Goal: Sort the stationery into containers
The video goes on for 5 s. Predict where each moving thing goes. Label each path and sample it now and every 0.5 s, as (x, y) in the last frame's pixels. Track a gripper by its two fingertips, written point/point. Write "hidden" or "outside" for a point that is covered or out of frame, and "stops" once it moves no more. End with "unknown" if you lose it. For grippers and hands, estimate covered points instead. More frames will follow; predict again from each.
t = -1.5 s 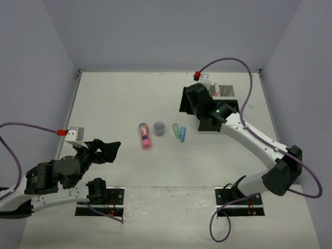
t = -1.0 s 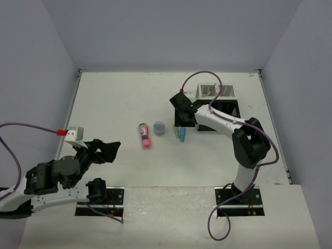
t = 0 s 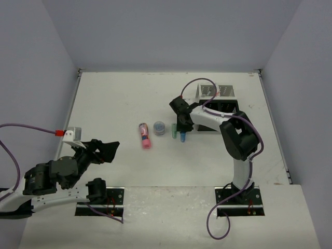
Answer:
small blue stationery stick: (183, 134) (201, 114) (220, 93) (227, 90) hidden hidden hidden hidden hidden hidden hidden
small green stationery stick: (174, 131) (174, 131) (174, 131) (174, 131) (174, 131) (174, 131) (174, 131) (174, 131) (194, 104) (227, 90) (228, 94)
robot's right gripper: (182, 131)/(185, 131) (192, 101)/(196, 101) (232, 74)/(236, 76) (229, 82)/(234, 83) (218, 83)/(228, 87) (174, 115)/(182, 115) (171, 126)/(179, 126) (173, 130)/(177, 130) (211, 85)/(215, 86) (227, 87)/(231, 88) (223, 86)/(232, 90)

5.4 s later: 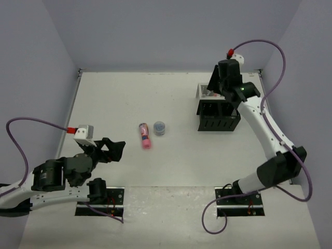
clear round jar of clips: (159, 128) (159, 128) (159, 128) (161, 129) (178, 124) (213, 112) (229, 109) (228, 112) stops
robot's left gripper: (106, 140)/(124, 142) (112, 140)/(132, 142) (113, 140)/(133, 142) (110, 140)/(130, 141) (111, 140)/(131, 142) (111, 140)/(131, 142) (110, 140)/(130, 141) (112, 140)/(133, 142) (117, 138)/(138, 138) (126, 134)/(144, 128) (134, 134)/(148, 129)
robot's right gripper: (212, 84)/(222, 87) (160, 120)/(176, 116) (155, 126)/(168, 122) (155, 130)/(165, 126) (171, 112)/(183, 110) (229, 99)/(240, 104) (224, 104)/(235, 109) (222, 103)/(237, 108) (216, 99)/(234, 105) (211, 100)/(230, 105) (210, 99)/(228, 103)

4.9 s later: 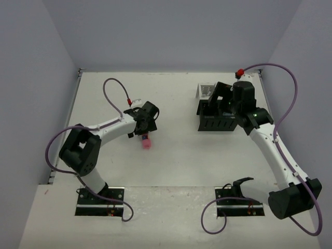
pink-capped tube of colored pens: (145, 136) (144, 136) (143, 136) (145, 135) (151, 136) (154, 134) (155, 134) (156, 131) (180, 120) (206, 105) (213, 106)
robot's left gripper: (133, 134)/(149, 129) (139, 133)/(147, 131) (134, 138)/(143, 134) (137, 136)/(144, 130) (143, 132)/(147, 125) (147, 132)/(149, 124) (148, 134)/(149, 125) (148, 134)/(150, 124) (128, 114)/(137, 100) (109, 121)/(127, 114) (92, 123)/(113, 119)
robot's right gripper: (210, 99)/(228, 104) (210, 99)/(229, 103) (185, 116)/(199, 108) (170, 143)/(178, 134) (158, 148)/(165, 139) (157, 141)/(166, 132) (155, 142)/(159, 137) (156, 141)/(161, 136) (177, 130)/(184, 128) (215, 99)/(224, 100) (212, 108)/(221, 109)

